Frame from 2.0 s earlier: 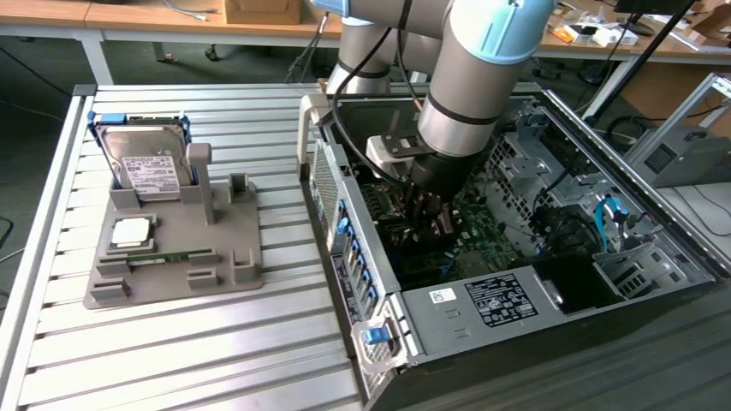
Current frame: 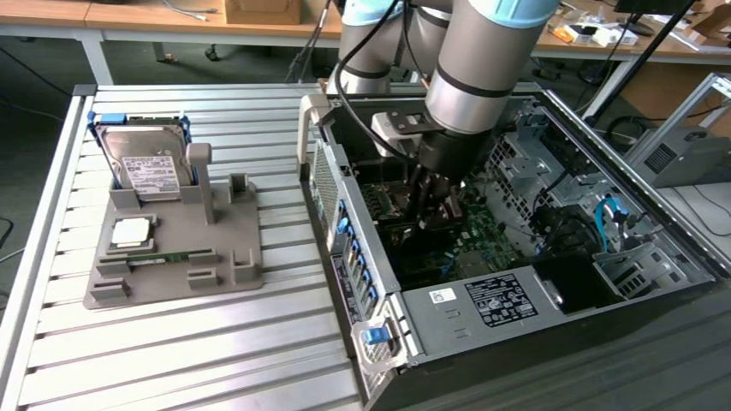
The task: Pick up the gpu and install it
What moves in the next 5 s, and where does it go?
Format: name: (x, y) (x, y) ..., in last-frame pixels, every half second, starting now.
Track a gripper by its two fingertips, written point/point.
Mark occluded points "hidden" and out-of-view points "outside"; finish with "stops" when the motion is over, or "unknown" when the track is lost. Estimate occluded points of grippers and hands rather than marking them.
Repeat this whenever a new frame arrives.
gripper: (411, 220)/(418, 235) (414, 219)/(418, 227) (419, 222)/(419, 223) (432, 221)/(432, 222) (447, 220)/(447, 220) (461, 218)/(461, 219) (462, 218)/(463, 219) (462, 218)/(463, 219) (450, 220)/(450, 220) (435, 222)/(435, 223) (415, 223)/(415, 224)

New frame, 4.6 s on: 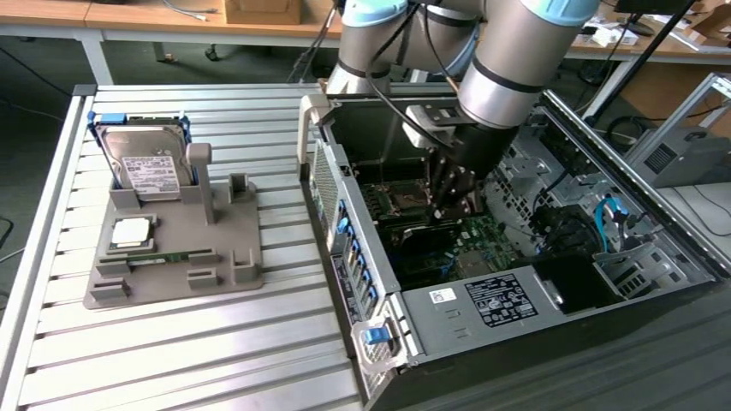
gripper: (432, 223)/(433, 223) (412, 222)/(412, 222) (400, 224)/(400, 224) (398, 226)/(398, 227) (397, 228)/(397, 228) (395, 229)/(395, 230) (391, 230)/(391, 231) (386, 231)/(386, 232) (378, 234)/(378, 234) (378, 232)/(379, 232) (381, 225)/(381, 226)

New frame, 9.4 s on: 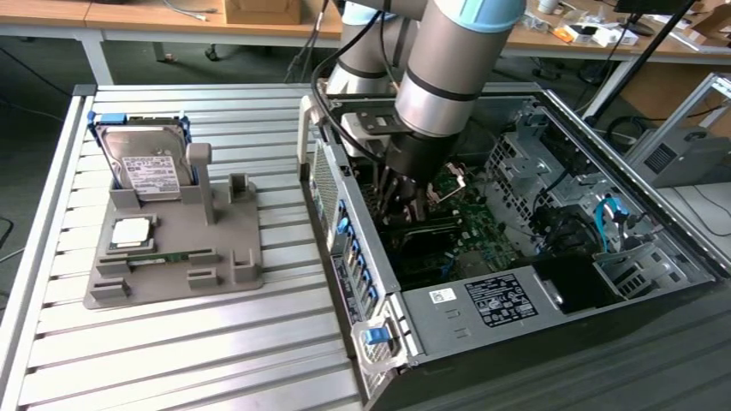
gripper: (382, 232)/(382, 232) (384, 226)/(385, 226) (388, 227)/(388, 228) (387, 230)/(387, 230) (385, 233)/(386, 234) (385, 235)/(385, 235) (384, 236)/(384, 236) (386, 233)/(386, 234) (390, 226)/(390, 227) (403, 225)/(404, 225) (419, 222)/(420, 222)

